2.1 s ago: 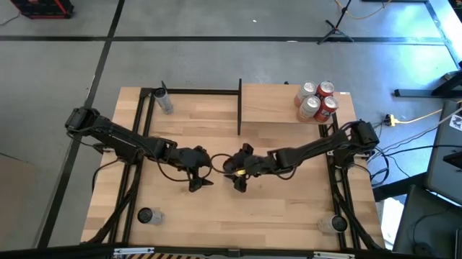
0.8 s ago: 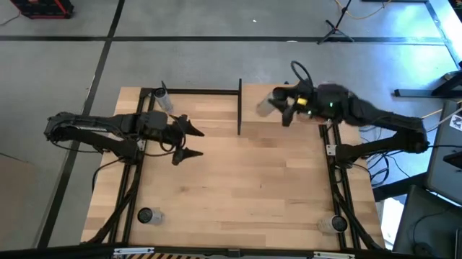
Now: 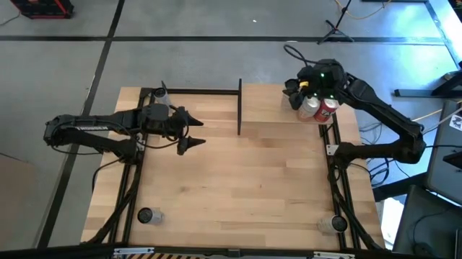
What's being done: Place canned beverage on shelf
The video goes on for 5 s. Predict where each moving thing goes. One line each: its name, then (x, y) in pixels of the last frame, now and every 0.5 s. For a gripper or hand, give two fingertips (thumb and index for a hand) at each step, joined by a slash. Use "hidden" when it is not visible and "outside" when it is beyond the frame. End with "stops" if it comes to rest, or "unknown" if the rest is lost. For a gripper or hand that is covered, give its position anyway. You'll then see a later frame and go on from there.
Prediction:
robot's left gripper: (204, 125)/(206, 141) (204, 125)/(206, 141) (204, 125)/(206, 141) (204, 124)/(206, 140) (204, 125)/(206, 141) (202, 139)/(202, 154) (202, 140)/(200, 156) (207, 151)/(205, 166) (205, 161)/(205, 175) stops
robot's right gripper: (284, 90)/(291, 83) (282, 91)/(289, 84) (281, 89)/(287, 82) (280, 90)/(292, 78) (282, 80)/(295, 68) (271, 101)/(277, 88) (268, 156)/(273, 144) (280, 190)/(284, 177) (306, 217)/(310, 201) (334, 214)/(342, 198) (339, 224)/(346, 207)

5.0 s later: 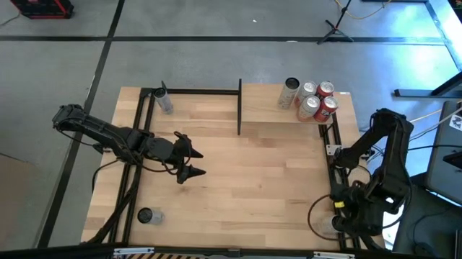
tall silver can with black lid: (332, 224) (332, 224) (332, 224) (332, 224) (332, 224) (320, 220) (289, 193) (267, 142) (268, 115) (281, 116) hidden
robot's left gripper: (204, 157)/(206, 172) (204, 157)/(206, 172) (204, 158)/(206, 172) (204, 158)/(206, 172) (204, 158)/(206, 172) (204, 159)/(206, 174) (201, 151)/(202, 165) (197, 137)/(198, 151) (195, 130)/(196, 144) (195, 128)/(197, 143) (195, 124)/(198, 140)
robot's right gripper: (339, 224)/(346, 207) (335, 231)/(345, 214) (335, 229)/(345, 213) (333, 231)/(343, 214) (333, 229)/(340, 218) (322, 230)/(326, 219) (297, 200)/(299, 187) (276, 145)/(279, 132) (276, 116)/(280, 104) (293, 115)/(297, 105) (286, 148)/(288, 137)

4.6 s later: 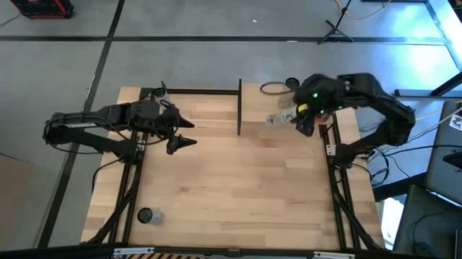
tall silver can with black lid: (284, 117) hidden hidden hidden hidden (275, 161) (275, 161) (275, 161) (275, 161) (275, 149) (286, 115)
robot's right gripper: (292, 120)/(296, 110) (283, 153)/(285, 142) (278, 162)/(280, 152) (275, 164)/(277, 152) (272, 161)/(274, 146) (283, 152)/(288, 138) (280, 164)/(285, 151) (273, 164)/(279, 151) (272, 163)/(277, 152) (273, 152)/(278, 142) (287, 115)/(292, 105)

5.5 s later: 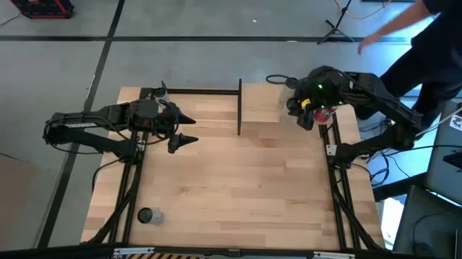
hand on the right: (363, 45)/(359, 53) (419, 6)/(415, 10) outside outside outside (411, 17)/(413, 27) (386, 42)/(384, 46) (349, 12)/(349, 17) (303, 5)/(305, 10) outside outside
hand on the left: outside outside outside outside outside outside (393, 37)/(387, 39) (350, 9)/(345, 13) outside outside outside
robot's left gripper: (196, 123)/(199, 139) (196, 123)/(199, 139) (196, 123)/(199, 139) (196, 120)/(199, 136) (196, 120)/(199, 136) (196, 121)/(199, 136) (197, 120)/(200, 136) (197, 120)/(200, 135) (181, 101)/(190, 114) (159, 84)/(175, 91) (153, 89)/(170, 92)
robot's right gripper: (290, 111)/(294, 101) (292, 104)/(295, 94) (293, 106)/(296, 96) (291, 108)/(294, 98) (291, 106)/(295, 95) (290, 105)/(296, 94) (290, 104)/(297, 91) (293, 95)/(300, 81) (273, 101)/(275, 87) (260, 108)/(261, 93) (257, 112)/(258, 97)

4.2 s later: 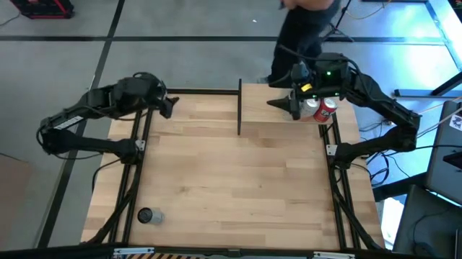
tall silver can with black lid: hidden hidden hidden (164, 101) (172, 108) (181, 116) (190, 129) (201, 151) (212, 173) (209, 170) (209, 168)
robot's left gripper: (166, 89)/(180, 98) (157, 87)/(173, 92) (151, 89)/(167, 92) (153, 92)/(169, 96) (156, 96)/(166, 99) (164, 98)/(172, 102) (183, 123)/(189, 129) (197, 152)/(204, 159) (200, 162)/(208, 170) (201, 159)/(211, 170) (192, 147)/(201, 160)
robot's right gripper: (267, 102)/(269, 87) (257, 109)/(259, 94) (257, 113)/(258, 97) (258, 114)/(259, 98) (259, 115)/(261, 101) (258, 132)/(259, 117) (251, 163)/(252, 147) (252, 177)/(253, 162) (252, 176)/(254, 160) (251, 175)/(253, 160) (248, 176)/(251, 160)

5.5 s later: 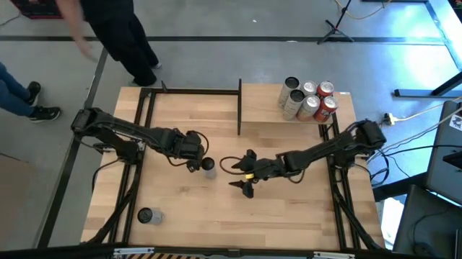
tall silver can with black lid: (209, 168) (212, 169) (212, 170) (212, 171) (213, 173) (212, 174) (212, 174) (212, 174) (218, 164) (227, 150) (232, 142)
hand on the right: (92, 48)/(94, 60) (82, 52)/(90, 58) (86, 43)/(88, 53) (48, 14)/(49, 22) (42, 6)/(43, 13) outside outside outside outside outside outside
robot's left gripper: (187, 144)/(196, 156) (195, 149)/(202, 161) (201, 160)/(206, 173) (203, 172)/(205, 186) (196, 156)/(202, 169) (201, 165)/(205, 179) (201, 166)/(203, 179) (210, 163)/(213, 177) (213, 166)/(215, 179) (223, 161)/(225, 173) (236, 114)/(239, 125)
robot's right gripper: (229, 182)/(232, 168) (216, 178)/(222, 164) (217, 173)/(223, 159) (220, 173)/(225, 159) (221, 177)/(225, 163) (221, 174)/(226, 160) (231, 173)/(235, 158) (235, 176)/(239, 161) (236, 177)/(240, 162) (257, 177)/(259, 160) (279, 170)/(278, 153)

